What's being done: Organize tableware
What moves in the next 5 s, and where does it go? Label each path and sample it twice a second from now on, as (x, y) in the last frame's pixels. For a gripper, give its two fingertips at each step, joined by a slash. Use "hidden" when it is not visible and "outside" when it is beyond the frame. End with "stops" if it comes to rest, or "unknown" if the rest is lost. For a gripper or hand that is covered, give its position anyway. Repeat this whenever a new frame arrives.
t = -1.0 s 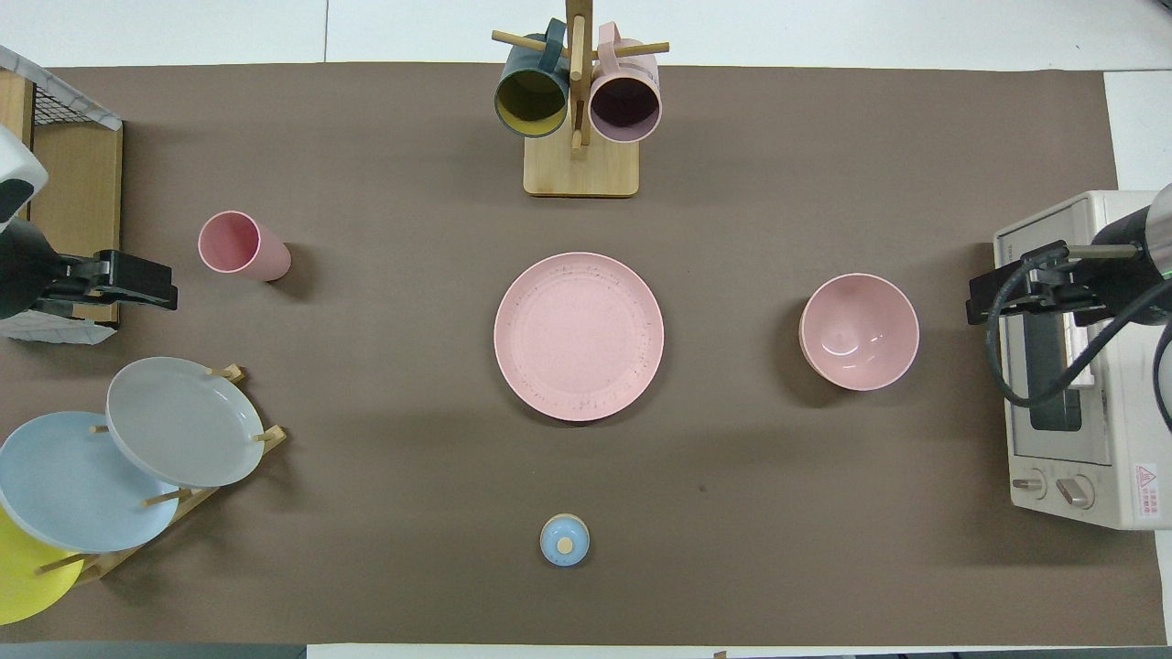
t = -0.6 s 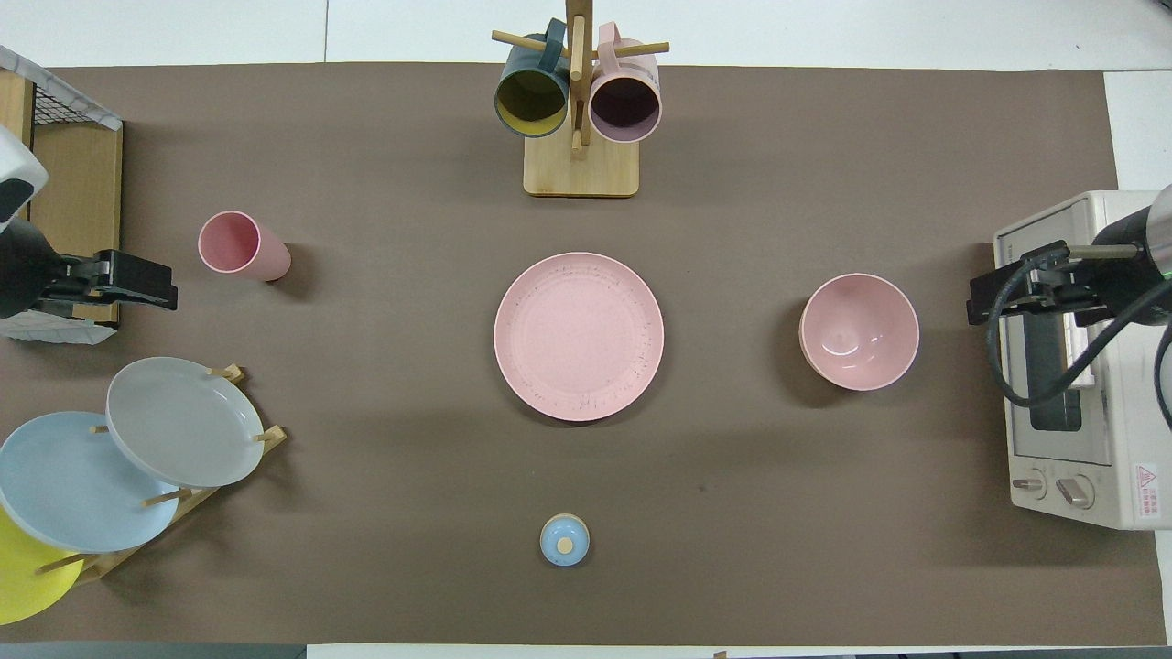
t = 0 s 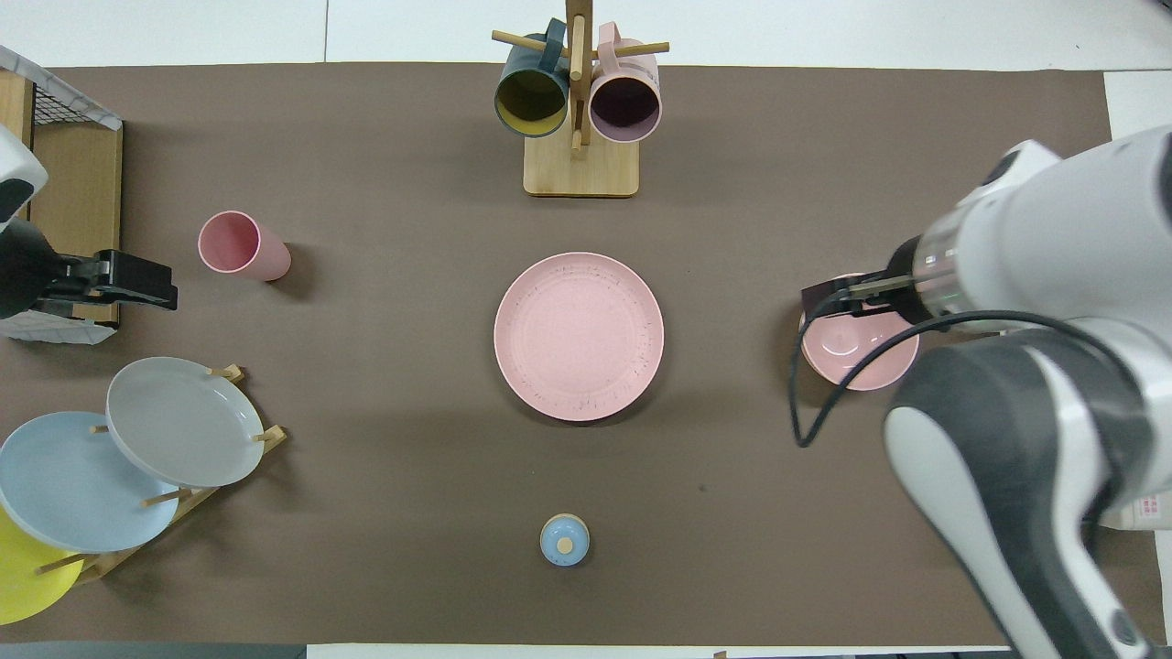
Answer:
pink bowl: (859, 331) (859, 331) (859, 331) (861, 334) (840, 323) (671, 325) (581, 331) (577, 335) hidden (577, 335) (577, 335)
pink cup: (244, 245) (244, 245) (244, 245) (244, 245) (244, 245) (244, 245) (244, 245) (244, 245) (235, 247) (228, 234) (436, 273)
robot's left gripper: (163, 295)/(64, 302) (163, 295)/(64, 302) (164, 295)/(64, 302) (164, 295)/(64, 302) (173, 277)/(77, 284) (262, 210)/(189, 217) (278, 217)/(208, 229) (290, 231)/(226, 244) (265, 243)/(250, 245) (256, 224)/(253, 225) (495, 244)/(492, 246)
robot's right gripper: (903, 295)/(817, 306) (836, 327)/(767, 335) (814, 349)/(786, 352) (805, 349)/(801, 350) (697, 324)/(693, 325) (513, 333)/(510, 333) (531, 331)/(528, 331) (526, 336)/(520, 337) (571, 297)/(507, 297) (870, 272)/(770, 276) (964, 327)/(863, 328)

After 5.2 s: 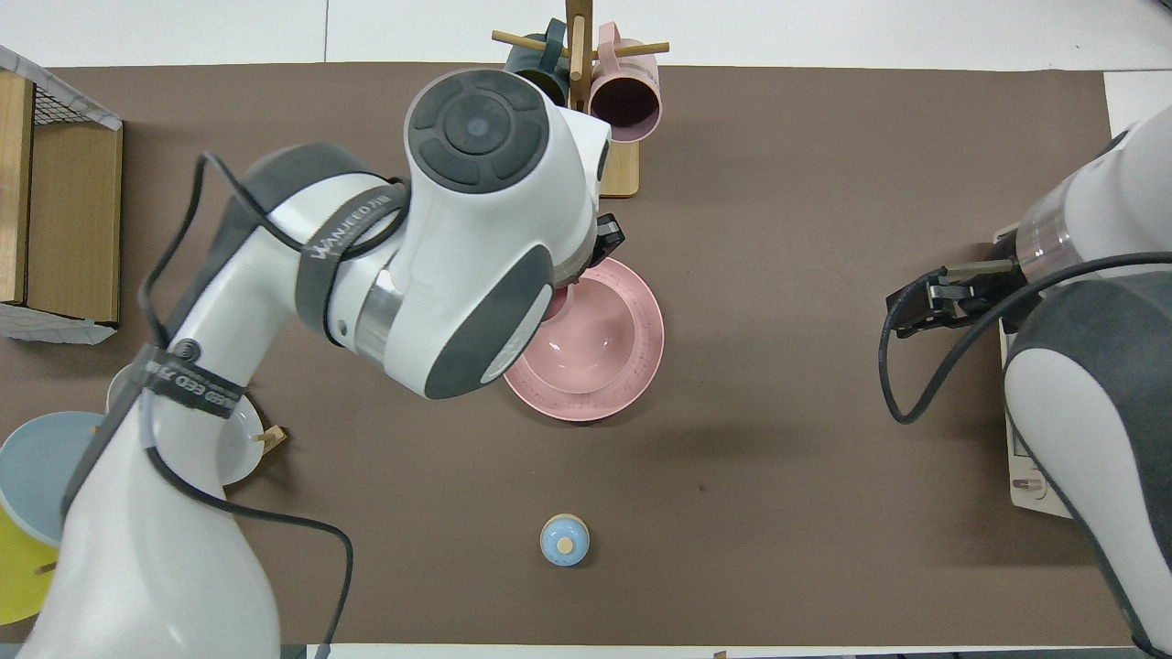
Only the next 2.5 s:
pink cup: (535, 293) hidden hidden hidden (575, 331) (575, 331)
robot's left gripper: (566, 270)/(562, 272) (596, 303)/(593, 305) (600, 321)/(597, 322) (599, 304)/(576, 315) (410, 214)/(328, 260) (173, 283)/(70, 305)
robot's right gripper: (1001, 321)/(902, 325) (1025, 317)/(926, 320) (1042, 316)/(942, 317) (1056, 316)/(956, 315) (1067, 316)/(967, 318) (1072, 316)/(970, 318)

